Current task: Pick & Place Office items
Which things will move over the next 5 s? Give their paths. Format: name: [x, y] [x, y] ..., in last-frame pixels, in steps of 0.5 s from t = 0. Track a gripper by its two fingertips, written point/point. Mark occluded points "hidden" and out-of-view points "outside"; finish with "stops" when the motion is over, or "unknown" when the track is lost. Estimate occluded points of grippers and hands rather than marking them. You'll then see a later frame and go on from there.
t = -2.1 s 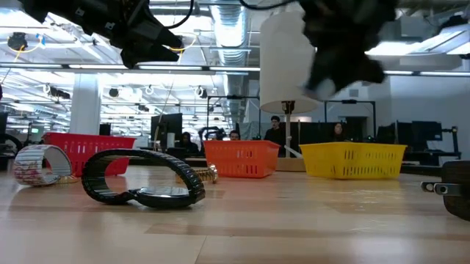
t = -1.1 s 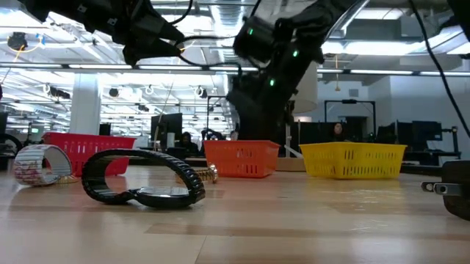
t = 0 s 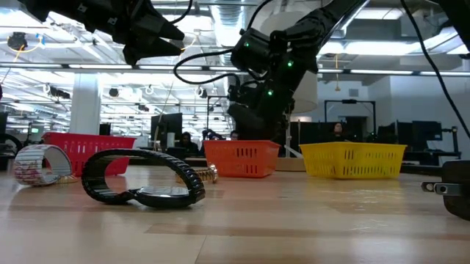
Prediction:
gold wristwatch: [197, 175] [197, 175] [197, 175] [197, 175] [197, 175] [197, 175] [197, 175] [199, 175] [203, 175] [204, 175] [210, 149]
robot's left gripper: [181, 52]/[183, 39] [181, 52]/[183, 39] [181, 52]/[183, 39] [181, 51]/[183, 38] [174, 55]/[168, 42] [180, 59]/[180, 51] [181, 62]/[186, 54] stops
robot's right gripper: [236, 156]/[246, 154] [230, 143]/[241, 143] [228, 110]/[234, 112] [219, 90]/[222, 97] [230, 99]/[229, 111] [197, 89]/[198, 99] [186, 144]/[189, 146] [188, 179]/[191, 177] [196, 197]/[198, 193] [197, 191]/[197, 191] [207, 155]/[207, 155]

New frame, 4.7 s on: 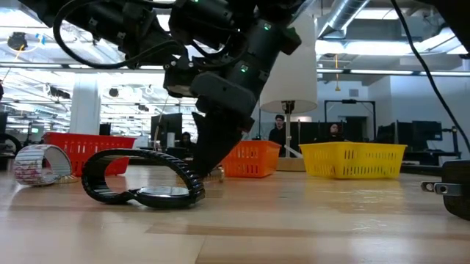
gold wristwatch: [203, 175] [215, 128] [261, 90] [300, 50] [345, 57] [348, 105] [350, 138] hidden hidden hidden hidden
robot's left gripper: [181, 63]/[185, 54] [181, 63]/[185, 54] [182, 63]/[185, 53] [181, 60]/[184, 51] [182, 59]/[185, 50] [185, 50]/[189, 39] [186, 50]/[189, 38] [186, 49]/[189, 38] [186, 49]/[189, 38] [186, 49]/[189, 38] [187, 46]/[190, 33]
robot's right gripper: [195, 184]/[196, 184] [216, 132]/[216, 132] [267, 93]/[266, 93] [306, 46]/[305, 46] [355, 57]/[355, 57] [345, 111]/[345, 111] [349, 138]/[349, 137] [352, 156]/[351, 154] [345, 128]/[344, 127] [338, 107]/[337, 112] [318, 65]/[308, 79]

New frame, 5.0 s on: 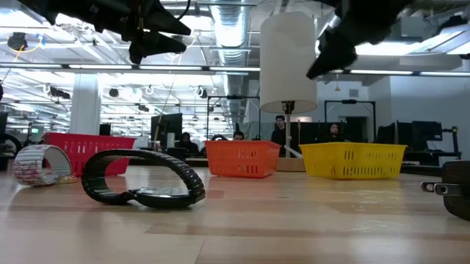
black plug adapter: [455, 190] [455, 190] [455, 190] [455, 190] [455, 190] [456, 190] [459, 189] [460, 188] [466, 189] [469, 190] [465, 189]
robot's left gripper: [186, 47]/[190, 33] [188, 42]/[192, 27] [188, 42]/[192, 27] [188, 41]/[192, 26] [189, 39]/[192, 24] stops
robot's right gripper: [316, 62]/[307, 76] [325, 93]/[315, 110] [378, 75]/[364, 105] outside/[421, 102] outside/[459, 121] outside outside outside outside outside outside

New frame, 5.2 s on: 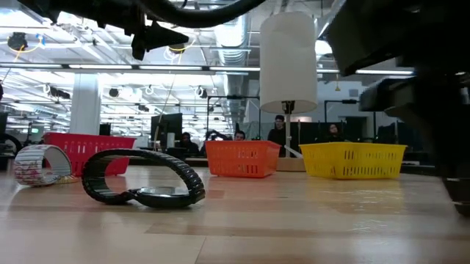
black plug adapter: [461, 188] [316, 138] [270, 133] [232, 136] hidden hidden hidden hidden hidden hidden hidden
robot's left gripper: [189, 38]/[192, 23] [189, 38]/[192, 23] [186, 44]/[190, 30] [180, 52]/[182, 38] [179, 52]/[181, 37] [180, 49]/[182, 33] [180, 49]/[183, 32] [181, 40]/[180, 20] [183, 36]/[182, 15] [180, 30]/[178, 8] [181, 28]/[178, 5]
robot's right gripper: outside/[446, 214] [319, 156]/[305, 156] [239, 108]/[237, 109] [223, 132]/[222, 132] [247, 131]/[244, 132] [294, 67]/[286, 73] [282, 74]/[276, 82] [235, 90]/[232, 99] [188, 89]/[188, 110] [154, 136]/[157, 158] [139, 137]/[143, 162]

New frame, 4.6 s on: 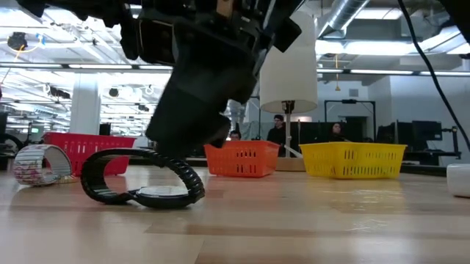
black wristwatch: [143, 178] [135, 178] [155, 168] [225, 109] [293, 65] [337, 105] [352, 137] [354, 149] [354, 155] hidden hidden
robot's right gripper: [155, 137]/[158, 160] [139, 160]/[144, 182] [143, 171]/[144, 179] [185, 115]/[185, 116] [298, 71]/[297, 72] [342, 112]/[342, 112] [357, 146]/[357, 146] [351, 145]/[350, 145] [364, 136]/[367, 134] [418, 109]/[429, 113] outside

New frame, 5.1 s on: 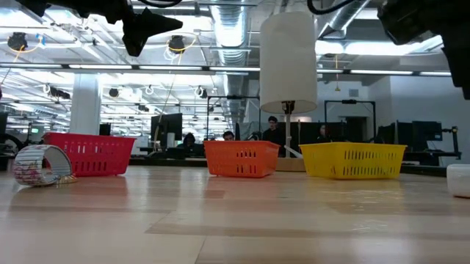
white power adapter: [462, 180] [462, 180] [462, 180] [462, 181] [462, 181] [383, 147] [279, 115] hidden hidden hidden hidden
robot's left gripper: [182, 23]/outside [182, 23]/outside [182, 23]/[179, 0] [182, 23]/[179, 0] [182, 23]/[179, 0] [182, 23]/[179, 0] [182, 23]/[179, 0] [182, 24]/[179, 1] [182, 24]/[179, 1] [178, 13]/outside outside
robot's right gripper: [464, 89]/outside [426, 101]/[432, 112] [466, 136]/outside outside outside [418, 179]/[418, 179] [260, 110]/[265, 111] [233, 119]/[241, 119] [230, 141]/[234, 140] [251, 90]/[253, 90] [326, 129]/[321, 129]

